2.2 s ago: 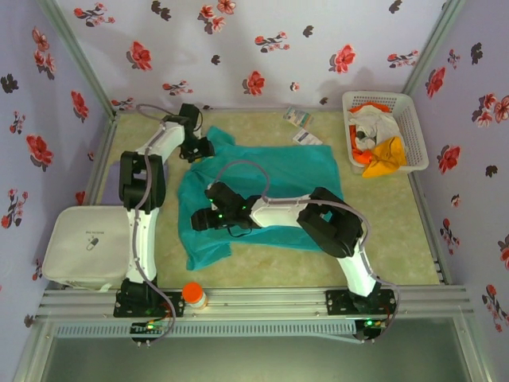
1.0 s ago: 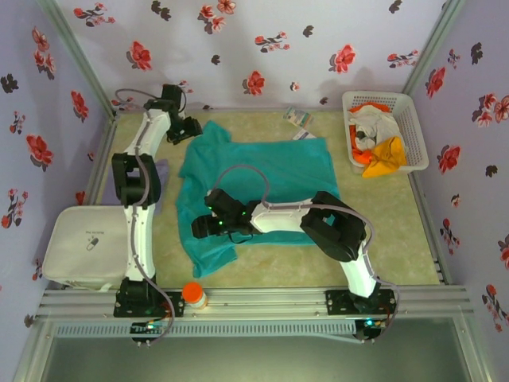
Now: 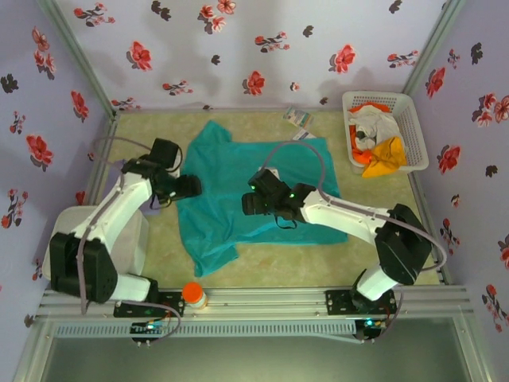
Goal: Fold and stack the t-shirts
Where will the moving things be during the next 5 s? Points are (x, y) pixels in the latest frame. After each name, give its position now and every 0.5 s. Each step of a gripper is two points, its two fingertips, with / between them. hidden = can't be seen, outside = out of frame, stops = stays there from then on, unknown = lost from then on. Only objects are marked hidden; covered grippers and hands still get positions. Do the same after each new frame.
teal t-shirt: (251, 193) (251, 193) (251, 193) (251, 193) (251, 193) (251, 193) (250, 190) (250, 175) (243, 145) (230, 144) (237, 177)
robot's left gripper: (177, 196)/(197, 191) (179, 239)/(198, 234) (187, 261)/(202, 257) (193, 271)/(207, 267) (196, 272)/(204, 269) (200, 271)/(203, 270) (202, 255)/(202, 255) (199, 182)/(199, 182) (171, 102)/(171, 102) (128, 95)/(128, 95) (125, 96)/(125, 96)
robot's right gripper: (250, 203)/(274, 200) (283, 205)/(306, 206) (307, 206)/(330, 213) (326, 216)/(347, 226) (339, 233)/(353, 245) (336, 234)/(344, 240) (339, 230)/(339, 230) (335, 191)/(335, 191) (336, 127)/(336, 127) (356, 115)/(356, 115) (368, 128)/(368, 128)

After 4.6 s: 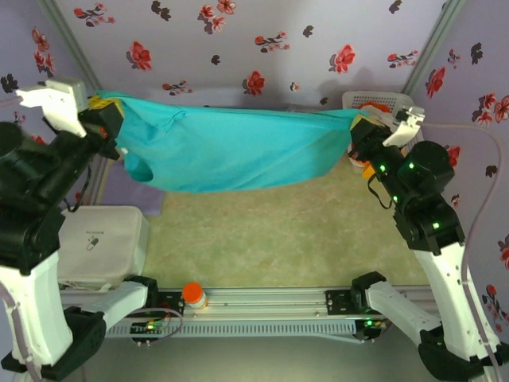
teal t-shirt: (227, 146) (239, 185) (247, 206) (247, 199) (247, 200) (247, 208) stops
robot's left gripper: (116, 95)/(116, 95) (138, 100)/(138, 100) (181, 134)/(181, 134) (195, 124)/(195, 124) (194, 142)/(194, 142) (193, 171)/(193, 171) (189, 184)/(189, 184) (181, 200)/(192, 192) (176, 169)/(185, 164) (178, 163)/(186, 159) (182, 161)/(187, 159)
robot's right gripper: (359, 116)/(359, 116) (364, 131)/(364, 131) (335, 156)/(335, 156) (330, 142)/(330, 142) (328, 154)/(328, 154) (327, 173)/(327, 173) (322, 180)/(322, 180) (318, 181)/(330, 187) (303, 174)/(317, 182) (303, 169)/(316, 175) (303, 169)/(315, 175)

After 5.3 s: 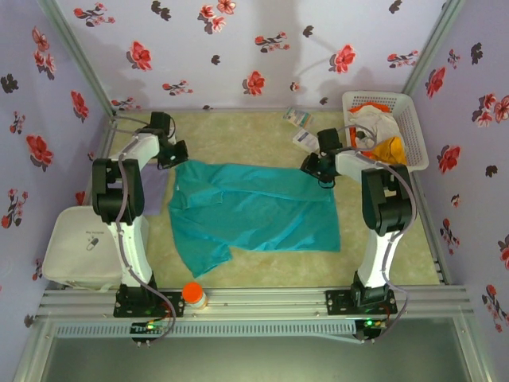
teal t-shirt: (247, 211) (244, 209) (243, 208) (243, 208) (245, 205) (252, 192) (254, 189) (256, 186) stops
robot's left gripper: (183, 161)/(183, 161) (174, 161)/(174, 161) (168, 157)/(181, 151) (184, 188)/(197, 184) (191, 205)/(205, 202) (204, 189)/(215, 187) (205, 183)/(216, 182) (193, 184)/(210, 182) (189, 238)/(204, 234) (198, 246)/(209, 241) (204, 242)/(208, 240)
robot's right gripper: (306, 170)/(317, 175) (317, 171)/(326, 176) (314, 161)/(327, 168) (295, 182)/(310, 189) (293, 192)/(307, 199) (300, 177)/(313, 185) (301, 170)/(314, 177) (296, 166)/(319, 177) (312, 192)/(335, 204) (328, 211)/(346, 223) (335, 220)/(348, 231)

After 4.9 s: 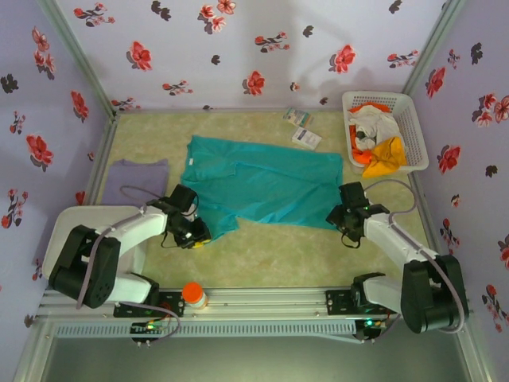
teal t-shirt: (258, 185) (259, 185) (259, 185) (258, 185) (256, 187) (259, 187) (261, 183) (262, 177) (262, 175) stops
robot's left gripper: (204, 243)/(208, 240) (206, 242)/(206, 242) (206, 242)/(207, 242) (206, 243)/(206, 242) (204, 244)/(204, 244) (205, 233)/(205, 233) (201, 209)/(201, 209) (198, 185)/(199, 185) (199, 167)/(199, 167) (200, 157)/(200, 157) (199, 158)/(199, 158)
robot's right gripper: (335, 219)/(349, 230) (337, 225)/(345, 232) (340, 227)/(344, 231) (337, 223)/(337, 223) (335, 221)/(335, 221) (339, 220)/(339, 220) (342, 221)/(342, 221) (343, 209)/(343, 209) (340, 192)/(340, 192) (338, 187)/(338, 187) (338, 184)/(338, 184)

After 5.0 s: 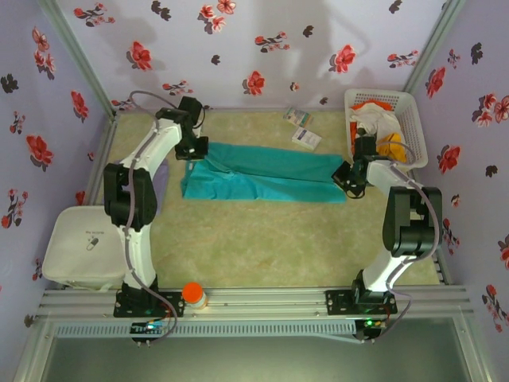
teal t-shirt: (261, 173) (261, 173) (261, 173) (261, 173) (261, 173) (261, 173) (260, 178) (259, 184) (257, 191) (252, 197) (249, 197)
robot's left gripper: (199, 158)/(199, 158) (187, 158)/(195, 157) (206, 167)/(214, 166) (224, 155)/(229, 153) (209, 162)/(216, 160) (191, 204)/(200, 201) (189, 208)/(199, 204) (197, 189)/(206, 187) (204, 183)/(210, 182) (210, 161)/(216, 160) (200, 153)/(211, 152)
robot's right gripper: (338, 184)/(338, 184) (332, 177)/(344, 188) (328, 178)/(343, 192) (328, 179)/(343, 193) (322, 169)/(339, 180) (316, 162)/(327, 168) (312, 169)/(325, 174) (312, 189)/(324, 195) (305, 210)/(318, 215) (271, 236)/(285, 240) (256, 206)/(275, 209)

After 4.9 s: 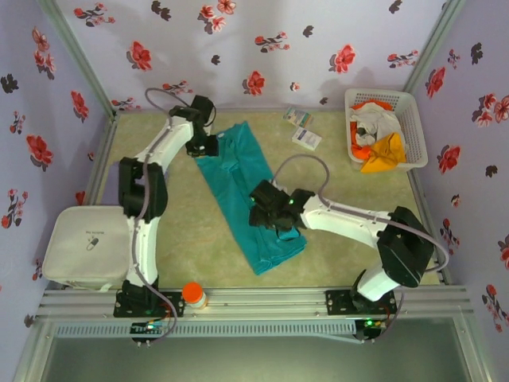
teal t-shirt: (249, 197) (249, 197) (249, 197) (255, 192) (267, 182) (269, 179) (270, 178) (270, 178) (270, 177) (264, 183) (262, 184)
robot's left gripper: (205, 156)/(213, 155) (181, 167)/(205, 163) (167, 196)/(193, 189) (169, 209)/(194, 202) (175, 210)/(198, 203) (192, 218)/(214, 214) (220, 228)/(234, 226) (240, 228)/(253, 227) (248, 227)/(252, 227) (237, 234)/(237, 234) (235, 227)/(238, 227)
robot's right gripper: (257, 219)/(276, 222) (239, 169)/(259, 169) (201, 156)/(219, 155) (222, 150)/(238, 152) (246, 133)/(261, 140) (248, 127)/(263, 133) (251, 121)/(269, 126) (290, 178)/(309, 183) (303, 201)/(321, 207) (296, 210)/(314, 214) (295, 212)/(312, 216)

